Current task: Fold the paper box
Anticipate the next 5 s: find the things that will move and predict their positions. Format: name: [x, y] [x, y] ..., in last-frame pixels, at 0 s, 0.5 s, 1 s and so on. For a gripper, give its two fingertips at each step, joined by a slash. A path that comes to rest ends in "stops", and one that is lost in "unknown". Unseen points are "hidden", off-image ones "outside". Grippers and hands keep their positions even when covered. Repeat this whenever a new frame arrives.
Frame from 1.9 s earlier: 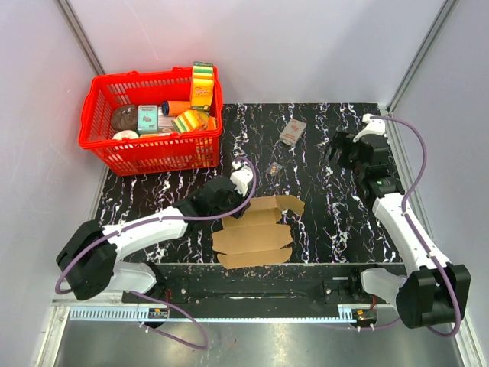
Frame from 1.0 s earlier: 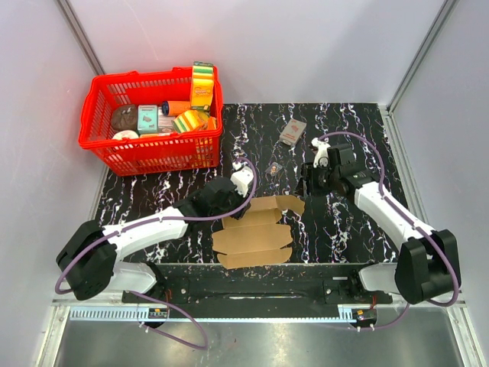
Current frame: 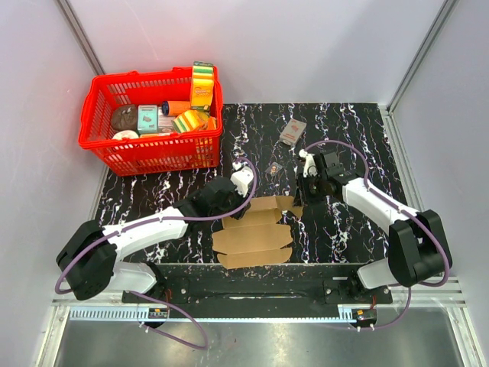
right gripper: [293, 203]/[300, 206] [290, 206]/[297, 208] [286, 206]/[293, 209] [281, 209]/[288, 211] [276, 212]/[284, 214] [273, 208]/[281, 211] [269, 207]/[278, 210] [264, 210]/[276, 214] [260, 211]/[275, 216] [268, 204]/[283, 214] [280, 199]/[289, 212]

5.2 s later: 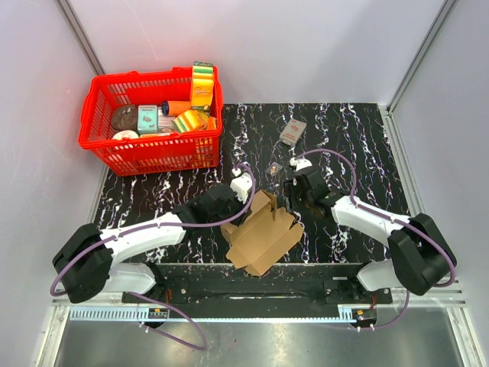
right gripper: [285, 196]/[291, 211] [274, 202]/[280, 210] [271, 203]/[279, 211] [269, 206]/[279, 214] [270, 213]/[281, 220] [266, 212]/[278, 218] [263, 212]/[277, 219] [260, 210]/[274, 218] [257, 208]/[273, 217] stops

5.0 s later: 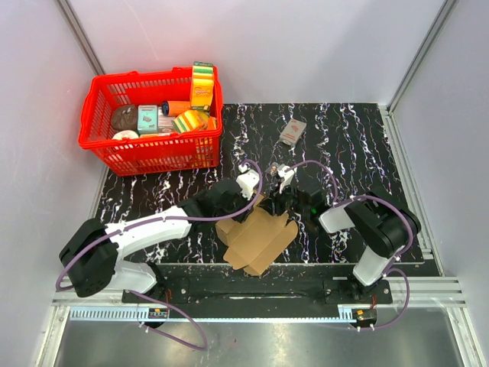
brown cardboard box: [256, 234] [256, 232] [256, 232] [260, 226] [268, 221] [285, 229] [296, 234] [301, 230] [303, 222] stops
left gripper: [241, 222]/[235, 219] [243, 220]/[237, 216] [248, 215]/[242, 211] [240, 204]/[230, 211] [229, 196]/[215, 214] [221, 200]/[205, 220] [219, 202]/[203, 222] [220, 202]/[203, 222] [220, 202]/[204, 222] [233, 208]/[218, 224] [255, 219]/[241, 229]
right gripper: [258, 205]/[274, 216] [259, 203]/[275, 216] [259, 203]/[276, 216] [263, 194]/[275, 202] [269, 184]/[276, 190] [276, 189]/[282, 194] [272, 194]/[284, 199] [258, 184]/[275, 193] [256, 168]/[273, 179] [292, 179]/[302, 183] [294, 214]/[305, 215]

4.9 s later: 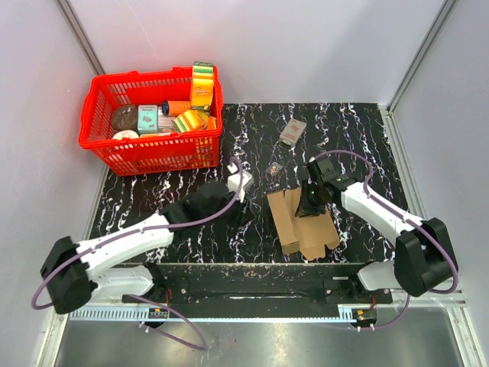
brown cardboard box: [303, 222] [303, 222] [301, 222] [298, 224] [294, 227] [290, 230] [284, 230] [279, 225] [267, 208] stops
left gripper: [254, 217]/[240, 227] [258, 228]/[245, 236] [268, 232]/[254, 240] [269, 235]/[256, 242] [263, 239]/[252, 245] [257, 244]/[246, 248] [249, 249]/[238, 253] [251, 254]/[237, 259] [256, 260]/[236, 268] [248, 260]/[230, 271] [243, 255]/[227, 268]
right gripper: [296, 215]/[306, 216] [288, 210]/[297, 213] [286, 211]/[295, 214] [279, 216]/[289, 218] [274, 221]/[283, 223] [269, 225]/[277, 227] [256, 229]/[265, 229] [253, 229]/[261, 227] [255, 227]/[263, 225] [259, 230]/[266, 228] [264, 236]/[271, 233]

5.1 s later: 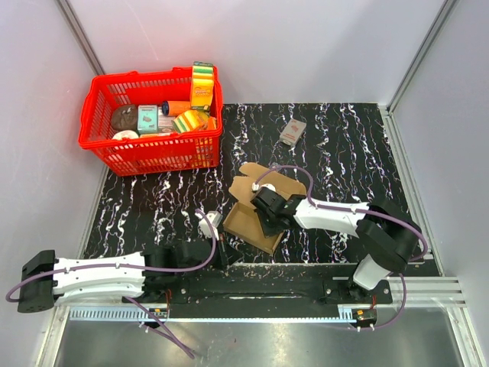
brown cardboard box: [264, 208] [266, 211] [266, 217] [265, 215] [267, 214] [268, 216] [268, 216] [266, 217] [258, 215] [237, 206] [229, 206]
left gripper: [242, 255]/[227, 268] [241, 255]/[227, 268] [241, 255]/[227, 268] [241, 253]/[227, 266] [243, 243]/[229, 258] [256, 239]/[245, 251] [262, 243]/[253, 253] [263, 247]/[255, 255] [257, 247]/[250, 253] [240, 240]/[232, 245] [232, 240]/[225, 245]
right gripper: [265, 236]/[272, 234] [273, 236]/[280, 235] [280, 236]/[288, 236] [280, 234]/[288, 235] [280, 242]/[288, 242] [281, 245]/[290, 246] [281, 238]/[289, 242] [285, 225]/[293, 234] [292, 211]/[300, 221] [295, 194]/[307, 203] [283, 169]/[297, 176]

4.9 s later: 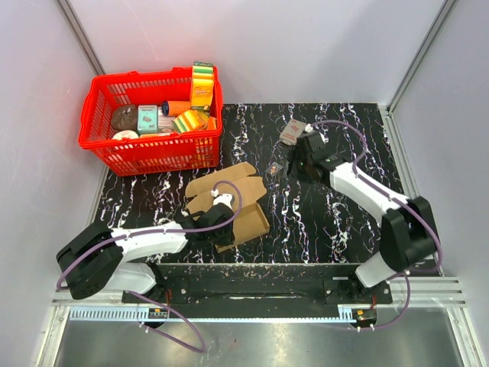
small clear plastic packet: [274, 169] [274, 169] [274, 169] [275, 169] [276, 170] [280, 172] [287, 177] [279, 188] [252, 216] stops
left gripper: [232, 240]/[225, 245] [232, 240]/[225, 245] [232, 240]/[224, 246] [231, 241]/[224, 246] [231, 242]/[224, 247] [232, 242]/[224, 247] [234, 239]/[226, 245] [237, 232]/[229, 240] [235, 230]/[227, 239] stops
right gripper: [288, 173]/[301, 180] [271, 161]/[289, 169] [266, 159]/[287, 168] [270, 163]/[285, 169] [274, 165]/[282, 169] [279, 167]/[284, 170] [286, 173]/[291, 175] [280, 185]/[285, 188] [249, 213]/[256, 217] [252, 219]/[259, 223] [258, 226]/[265, 229]

